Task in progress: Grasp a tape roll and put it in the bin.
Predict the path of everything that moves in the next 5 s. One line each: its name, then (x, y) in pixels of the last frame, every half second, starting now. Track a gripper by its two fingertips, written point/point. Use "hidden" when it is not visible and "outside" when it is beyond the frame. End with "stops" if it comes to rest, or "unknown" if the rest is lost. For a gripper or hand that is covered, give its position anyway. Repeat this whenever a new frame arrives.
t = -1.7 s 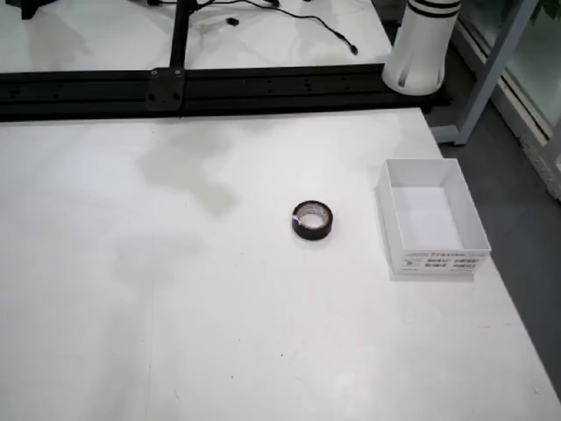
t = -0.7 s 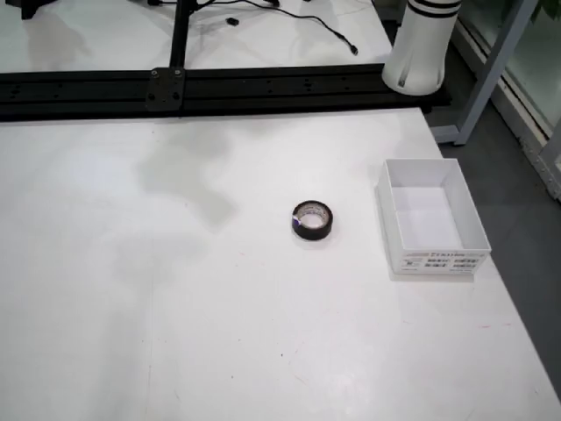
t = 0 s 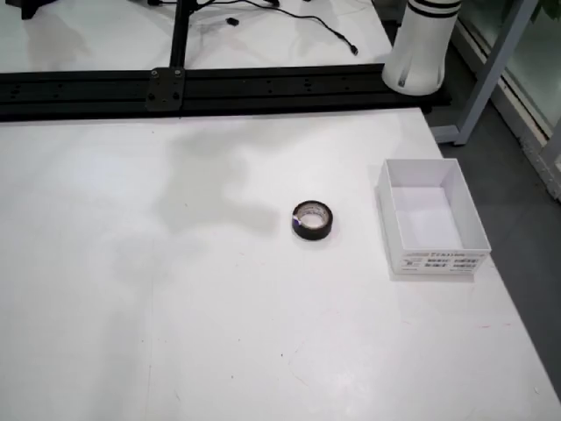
black tape roll: (312, 220) (312, 220) (312, 220) (312, 220) (312, 220) (312, 220) (312, 220) (312, 220) (314, 217) (320, 211) (325, 204)
red-fingered gripper: outside outside outside (293, 125)/(307, 132) (292, 154)/(305, 160) (292, 174)/(306, 181) (294, 190)/(307, 197) (295, 203)/(308, 209) (298, 208)/(310, 214) (302, 203)/(312, 207) (307, 198)/(314, 200)

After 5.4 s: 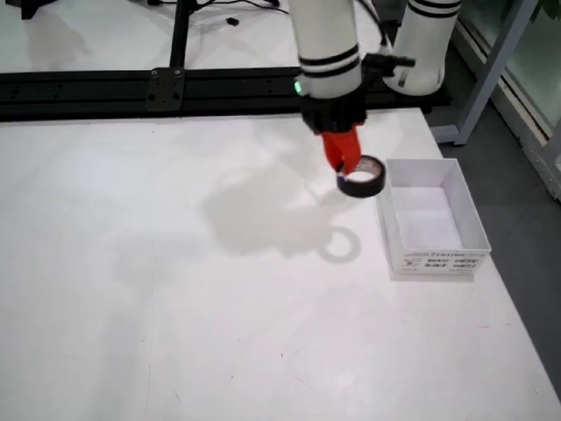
black tape roll: (361, 176) (425, 152) (441, 162) (440, 186) (431, 205) (418, 218) stops
red-fingered gripper: (339, 171)/(346, 174) (399, 152)/(408, 150) (415, 163)/(424, 162) (415, 186)/(424, 186) (415, 198)/(422, 198) (415, 202)/(419, 202) (418, 162)/(422, 162) (361, 96)/(365, 96) outside outside outside

